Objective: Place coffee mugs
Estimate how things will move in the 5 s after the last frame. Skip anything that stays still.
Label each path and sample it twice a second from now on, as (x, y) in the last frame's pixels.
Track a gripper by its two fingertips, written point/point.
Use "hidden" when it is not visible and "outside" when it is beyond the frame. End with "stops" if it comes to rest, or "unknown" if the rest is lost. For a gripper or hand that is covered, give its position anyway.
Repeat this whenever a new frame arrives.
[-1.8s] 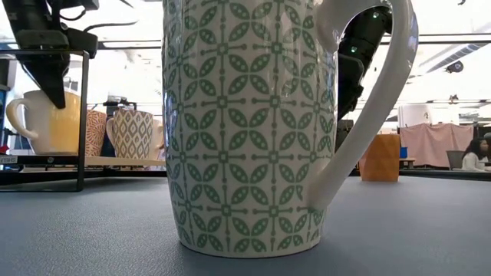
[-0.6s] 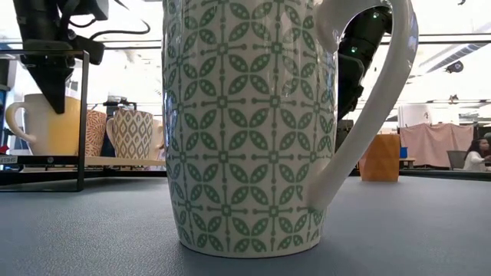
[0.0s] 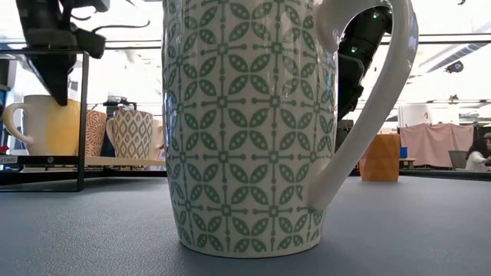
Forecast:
green floral patterned mug: (257, 111) (257, 111) (257, 111) (257, 111) (257, 111) (255, 107) (251, 99) (242, 126) (239, 150) stops
robot's left gripper: (64, 105)/(64, 104) (88, 77)/(90, 74) (112, 70)/(113, 66) (119, 71)/(119, 66) (116, 67)/(115, 62) (116, 68)/(115, 62) (116, 68)/(115, 62) (117, 67)/(116, 62) (128, 61)/(126, 55) (144, 67)/(140, 63) (177, 77)/(171, 76)
robot's right gripper: (308, 136)/(310, 138) (302, 122)/(303, 127) (297, 56)/(299, 72) (291, 21)/(293, 45) (280, 28)/(282, 53) (274, 71)/(276, 89) (261, 87)/(261, 87) (238, 121)/(238, 121) (240, 132)/(240, 132) (239, 129)/(242, 131) (254, 97)/(257, 101)

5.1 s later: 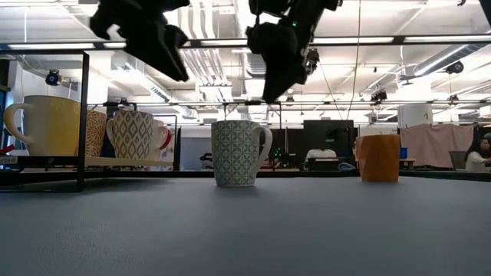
yellow and white mug: (50, 126) (50, 126) (50, 126) (50, 126) (50, 126) (50, 126) (50, 126) (46, 126) (43, 125) (39, 125) (34, 124)
green floral patterned mug: (238, 153) (238, 153) (238, 153) (232, 147) (216, 131) (159, 107) (104, 108) (60, 109) (39, 110) (27, 111) (17, 111)
black metal rack with wooden shelf: (81, 142) (81, 142) (81, 142) (81, 142) (81, 142) (81, 142) (81, 142) (77, 141) (74, 140) (70, 139) (65, 138)
robot's left gripper: (185, 79)/(180, 79) (211, 107)/(206, 109) (226, 118)/(222, 121) (227, 135)/(224, 137) (212, 118)/(211, 119) (150, 86)/(150, 85) (99, 91)/(98, 91) (60, 88)/(59, 88) (43, 88)/(42, 87) (26, 89)/(25, 88) (10, 85)/(1, 79)
robot's right gripper: (262, 101)/(265, 104) (293, 122)/(295, 124) (327, 137)/(330, 139) (335, 148)/(338, 149) (332, 147)/(335, 149) (326, 145)/(329, 147) (322, 144)/(326, 146) stops

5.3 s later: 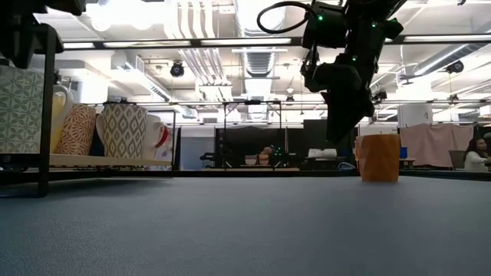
green floral patterned mug: (13, 110) (13, 110) (8, 110) (0, 110) stops
robot's left gripper: (22, 67)/(13, 59) (43, 75)/(41, 69) (40, 86)/(40, 83) (7, 81)/(6, 80) outside outside outside outside outside (61, 53)/(62, 49) (115, 36)/(115, 31)
robot's right gripper: (321, 143)/(325, 146) (319, 142)/(323, 145) (319, 142)/(323, 145) (318, 142)/(323, 145) (318, 142)/(323, 145) (319, 142)/(323, 145) (319, 142)/(323, 145) (318, 143)/(322, 145) (318, 144)/(322, 146) (320, 141)/(324, 143) (349, 139)/(355, 139)

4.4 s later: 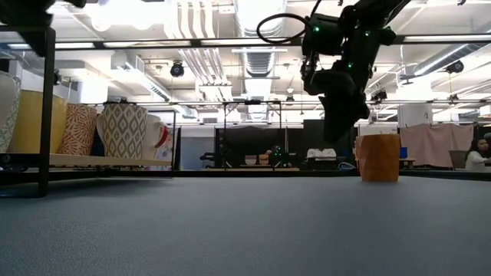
orange mug: (378, 158) (380, 158) (378, 158) (373, 157) (357, 156) (288, 152) (216, 150) (210, 153) (209, 154) (213, 155) (217, 156)
robot's left gripper: (44, 56)/(44, 51) (111, 35)/(112, 31) (116, 36)/(117, 32) (118, 36)/(119, 32) (118, 35)/(119, 32) (118, 35)/(119, 32) (118, 36)/(118, 32) (118, 36)/(118, 32) (118, 37)/(118, 33) (119, 41)/(118, 38) (117, 45)/(116, 43)
robot's right gripper: (318, 144)/(322, 146) (344, 140)/(350, 141) (351, 129)/(355, 129) (354, 148)/(360, 147) (343, 156)/(343, 156) (268, 147)/(269, 147) (210, 136)/(210, 136) (202, 141)/(203, 141) (201, 140)/(201, 140) (219, 120)/(221, 122) (286, 73)/(288, 79)

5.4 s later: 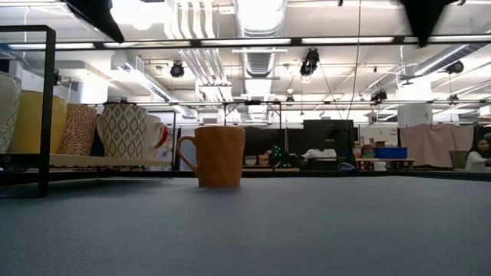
red and white lattice mug: hidden hidden hidden hidden (335, 144) (292, 145) (254, 143) (244, 148) stops
robot's left gripper: (123, 41)/(121, 39) (140, 26)/(139, 22) (141, 25)/(140, 21) (141, 25)/(139, 21) (141, 25)/(140, 21) (141, 25)/(140, 21) (141, 25)/(140, 21) (145, 35)/(144, 32) (172, 40)/(169, 39) (207, 65)/(202, 66) (231, 94)/(227, 95)
robot's right gripper: (407, 46)/(412, 54) outside outside outside (386, 108)/(386, 108) (273, 119)/(273, 119) (243, 113)/(243, 113) (239, 121)/(242, 124) (267, 81)/(269, 87) (313, 90)/(314, 93) (365, 106)/(365, 104)

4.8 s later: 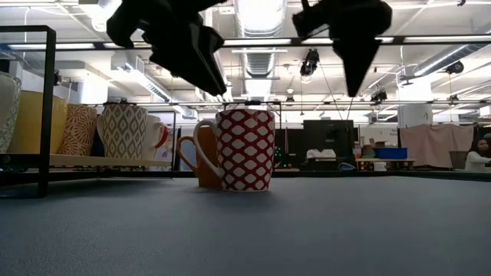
red and white lattice mug: (242, 150) (243, 150) (238, 148) (208, 140) (167, 134) (127, 128) (94, 123) stops
robot's left gripper: (220, 91)/(215, 91) (234, 111)/(231, 112) (241, 125)/(239, 126) (208, 108)/(207, 108) (148, 88)/(147, 87) (104, 100)/(104, 100) (94, 104)/(94, 104) (96, 104)/(93, 103) (116, 81)/(112, 78) (162, 69)/(158, 67) (196, 101)/(193, 103)
robot's right gripper: (346, 103)/(346, 102) (384, 107)/(384, 105) (400, 105)/(402, 105) (411, 119)/(413, 117) (407, 127)/(408, 126) (394, 125)/(397, 126) (391, 122)/(394, 123) (391, 122)/(394, 123) (391, 122)/(394, 123) (391, 121)/(393, 121) (389, 125)/(391, 127)

